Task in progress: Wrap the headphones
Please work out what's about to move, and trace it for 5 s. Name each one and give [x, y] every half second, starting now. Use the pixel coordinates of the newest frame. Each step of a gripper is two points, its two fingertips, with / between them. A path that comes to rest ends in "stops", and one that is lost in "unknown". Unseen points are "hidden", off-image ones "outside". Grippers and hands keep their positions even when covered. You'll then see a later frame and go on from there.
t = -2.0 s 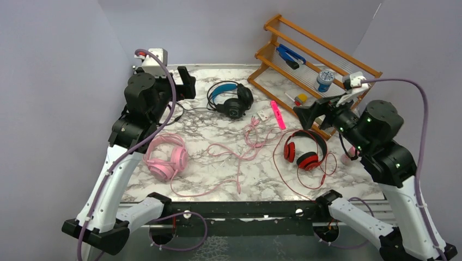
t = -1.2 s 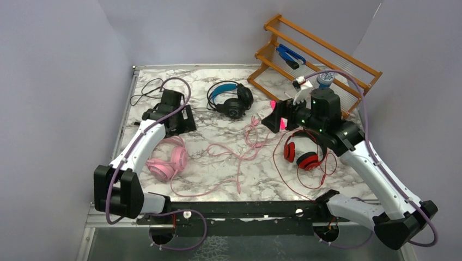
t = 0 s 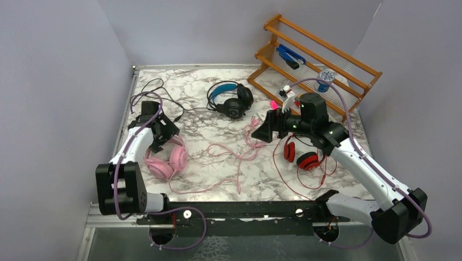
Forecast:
pink headphones with cable: [166, 157] [181, 144] [196, 131] [202, 129] [198, 137] [201, 140] [219, 140] [220, 148] stops
robot's left gripper: [164, 147]/[177, 134] [174, 145]/[177, 142] [202, 123]/[202, 123] [215, 118]/[215, 118] [208, 126]/[208, 126] [196, 138]/[210, 126] [184, 120]/[204, 118] [196, 133]/[213, 140] [206, 133]/[212, 136] [201, 140]/[203, 140] [203, 147]/[205, 147]
robot's right gripper: [252, 134]/[265, 128] [251, 138]/[263, 132] [238, 140]/[246, 136] [213, 137]/[223, 128] [198, 136]/[206, 132] [203, 137]/[208, 134] [223, 136]/[226, 135] [226, 144]/[227, 143] [226, 144]/[228, 143] [231, 129]/[240, 122] [225, 134]/[231, 127]

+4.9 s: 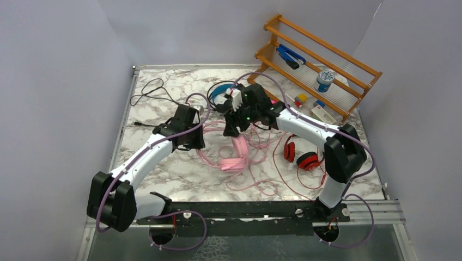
pink headphones with cable: [222, 146] [222, 150] [221, 149] [221, 148] [220, 147] [221, 148] [221, 148] [221, 149] [220, 114] [219, 80] [220, 56]
robot's left gripper: [204, 146]/[205, 146] [199, 153]/[211, 153] [195, 146]/[207, 146] [197, 146]/[199, 146] [197, 147]/[200, 147] [198, 150]/[201, 149] [196, 150]/[207, 150] [200, 147]/[201, 147] [197, 117]/[199, 116] [194, 82]/[196, 82] [193, 66]/[195, 65]
robot's right gripper: [225, 133]/[232, 126] [224, 137]/[231, 130] [230, 138]/[240, 130] [235, 144]/[247, 135] [220, 132]/[233, 123] [230, 141]/[237, 136] [232, 141]/[237, 137] [227, 136]/[240, 125] [248, 112]/[267, 99] [245, 129]/[261, 114] [242, 115]/[252, 103]

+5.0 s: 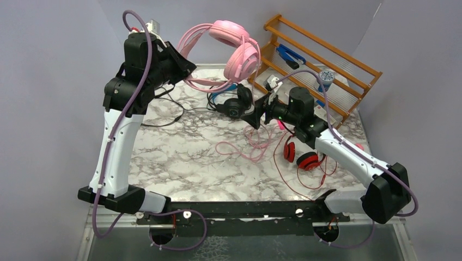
pink headphones with cable: [220, 56] [225, 75] [231, 102] [235, 95] [233, 89] [223, 51] [207, 39] [200, 59] [192, 62] [199, 75] [213, 104]
robot's left gripper: [193, 66]/[195, 65] [203, 82]/[204, 81] [218, 92]/[219, 93] [224, 88]/[225, 89] [226, 81]/[227, 81] [211, 54]/[212, 53] [185, 51]/[186, 49] [173, 64]/[174, 62] [164, 78]/[166, 76] [176, 80]/[178, 79] [194, 103]/[196, 103]
robot's right gripper: [242, 116]/[252, 103] [250, 109]/[252, 107] [256, 100]/[257, 99] [236, 89]/[236, 88] [213, 98]/[214, 98] [210, 128]/[211, 127] [207, 143]/[207, 143] [211, 163]/[211, 163] [222, 166]/[222, 166] [220, 134]/[220, 134] [220, 95]/[220, 95]

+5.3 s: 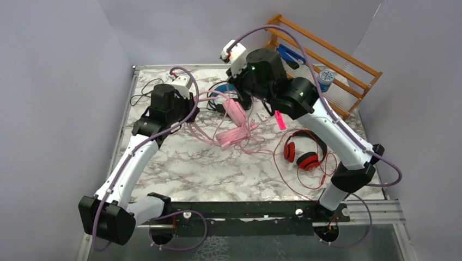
pink headphones with cable: [220, 121] [218, 116] [217, 112] [201, 99] [210, 85] [214, 74] [215, 62] [220, 63] [238, 110] [247, 141] [240, 138]
robot's left gripper: [198, 109]/[199, 109] [204, 115]/[206, 115] [192, 109]/[194, 109] [172, 102]/[174, 101] [182, 84]/[184, 84] [186, 71]/[188, 70] [187, 61]/[189, 60] [191, 58]/[194, 58] [224, 94]/[226, 95] [242, 128]/[243, 129] [218, 122]/[219, 123]
robot's right gripper: [233, 83]/[233, 83] [247, 83]/[247, 83] [257, 83]/[257, 83] [267, 117]/[268, 117] [252, 141]/[266, 134] [255, 129]/[271, 124] [256, 126]/[268, 121] [255, 127]/[258, 125] [258, 109]/[258, 109] [255, 100]/[255, 100] [262, 95]/[262, 95]

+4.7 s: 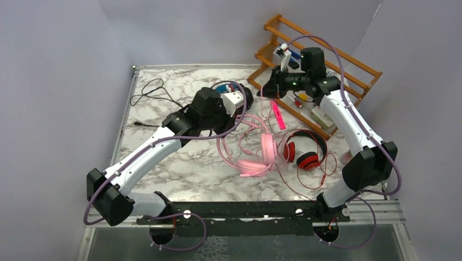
pink headphones with cable: [248, 146] [235, 133] [233, 100] [234, 74] [238, 62] [239, 57] [239, 54] [238, 54] [247, 77] [237, 132] [232, 122]
robot's left gripper: [235, 127]/[237, 129] [210, 118]/[212, 119] [203, 97]/[205, 97] [200, 75]/[202, 75] [208, 65]/[211, 64] [207, 57]/[209, 56] [208, 57]/[210, 57] [208, 55]/[210, 55] [220, 63]/[222, 63] [218, 118]/[220, 119] [207, 108]/[209, 109]
robot's right gripper: [258, 93]/[258, 93] [261, 98]/[261, 98] [235, 112]/[235, 112] [227, 123]/[229, 121] [226, 132]/[233, 124] [235, 131]/[245, 120] [225, 124]/[232, 116] [228, 127]/[229, 127] [242, 123]/[242, 123] [255, 109]/[255, 109] [256, 109]/[256, 109]

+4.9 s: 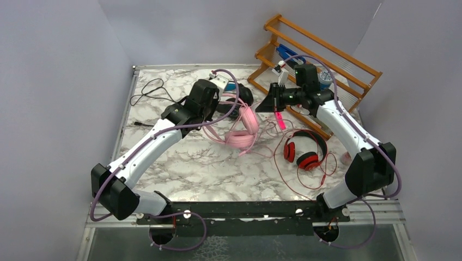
pink headphones with cable: [232, 123] [234, 119] [239, 98] [245, 72] [246, 60] [247, 52] [247, 50] [243, 51] [216, 22] [196, 2] [205, 7]
robot's left gripper: [207, 108]/[209, 109] [208, 105]/[210, 106] [210, 89]/[212, 89] [217, 64]/[219, 64] [210, 45]/[213, 45] [212, 48]/[215, 48] [211, 47]/[214, 46] [210, 49]/[213, 49] [163, 10]/[166, 9] outside [161, 5]/[163, 4]
robot's right gripper: [257, 110]/[257, 110] [251, 107]/[251, 108] [234, 117]/[234, 117] [230, 130]/[235, 123] [240, 146]/[248, 133] [237, 131]/[246, 125] [246, 132]/[258, 126] [245, 129]/[254, 122] [276, 129]/[276, 129] [281, 134]/[283, 135] [247, 120]/[256, 111]

